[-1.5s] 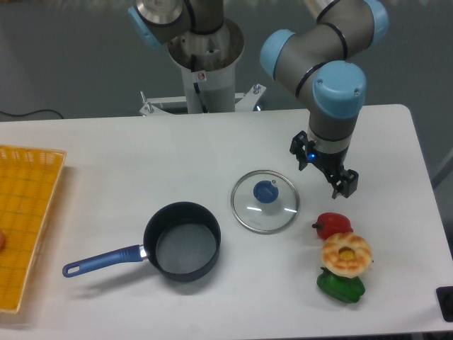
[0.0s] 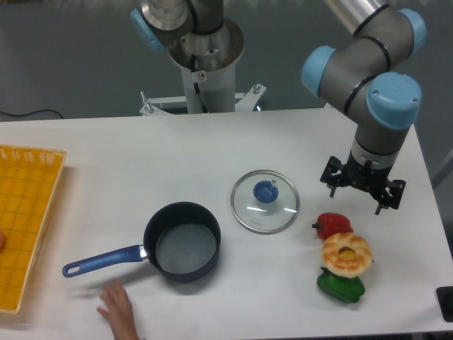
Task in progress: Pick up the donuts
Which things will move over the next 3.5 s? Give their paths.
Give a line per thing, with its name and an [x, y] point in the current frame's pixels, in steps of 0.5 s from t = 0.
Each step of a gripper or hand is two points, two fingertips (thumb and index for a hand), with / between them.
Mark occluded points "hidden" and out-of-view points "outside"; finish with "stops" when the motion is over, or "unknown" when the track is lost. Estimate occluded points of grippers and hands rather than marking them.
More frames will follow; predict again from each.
glazed donut: [347, 254] [347, 254] [347, 254] [347, 254] [346, 256] [344, 253] [333, 240] [319, 222]
dark saucepan with blue handle: [174, 244] [184, 248] [193, 253] [190, 223] [207, 220] stops
human hand: [98, 310]/[105, 287] [133, 310]/[133, 308] [168, 310]/[161, 330] [169, 285]/[163, 307] [182, 279]/[175, 300] stops
gripper: [377, 209]/[335, 194] [391, 231]/[349, 218] [395, 247]/[353, 235] [389, 251]/[350, 239] [369, 252]/[351, 246] [358, 246]/[355, 245] [350, 231]/[347, 230] [332, 207]/[329, 206]

